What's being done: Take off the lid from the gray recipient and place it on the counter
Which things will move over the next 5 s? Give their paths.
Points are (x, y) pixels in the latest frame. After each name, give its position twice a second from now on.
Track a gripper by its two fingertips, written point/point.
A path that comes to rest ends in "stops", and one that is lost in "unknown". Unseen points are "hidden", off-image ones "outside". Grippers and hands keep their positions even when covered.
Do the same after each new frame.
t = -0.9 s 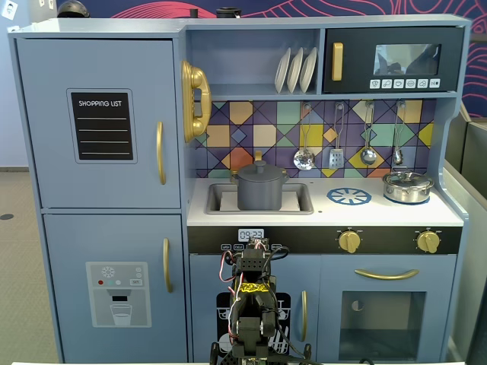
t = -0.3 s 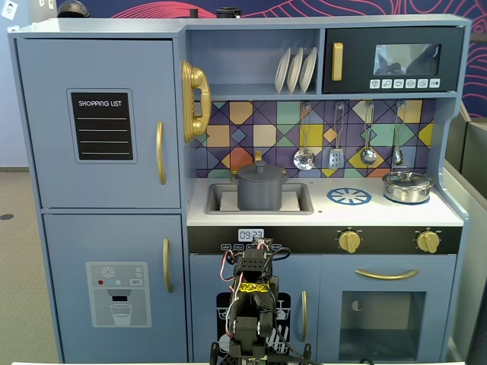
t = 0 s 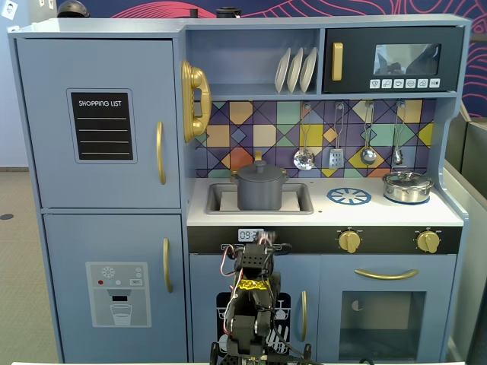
gray pot lid: (260, 172) (260, 172) (260, 172) (260, 172) (260, 171) (259, 166) (266, 157) (318, 160) (340, 184) (342, 202) (342, 205)
black robot gripper: (259, 250)/(265, 251) (250, 174)/(261, 174) (253, 168)/(269, 169) (254, 166)/(269, 167) (255, 164)/(267, 165) (254, 159)/(264, 160) (261, 150)/(270, 151) (312, 153)/(321, 156) (336, 176)/(345, 179) (338, 194)/(347, 196) (337, 198)/(355, 201)

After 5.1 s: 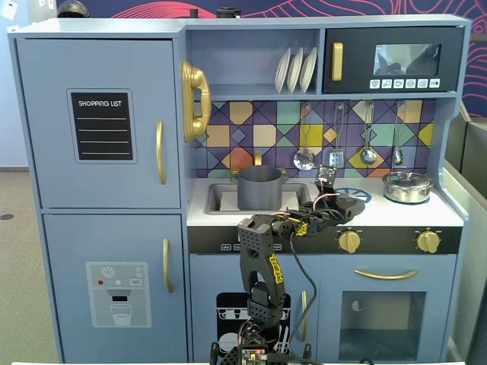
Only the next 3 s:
black robot gripper: (337, 198)/(357, 202) (326, 186)/(343, 188) (282, 194)/(296, 196) (254, 227)/(264, 228) (253, 259)/(258, 259) stops

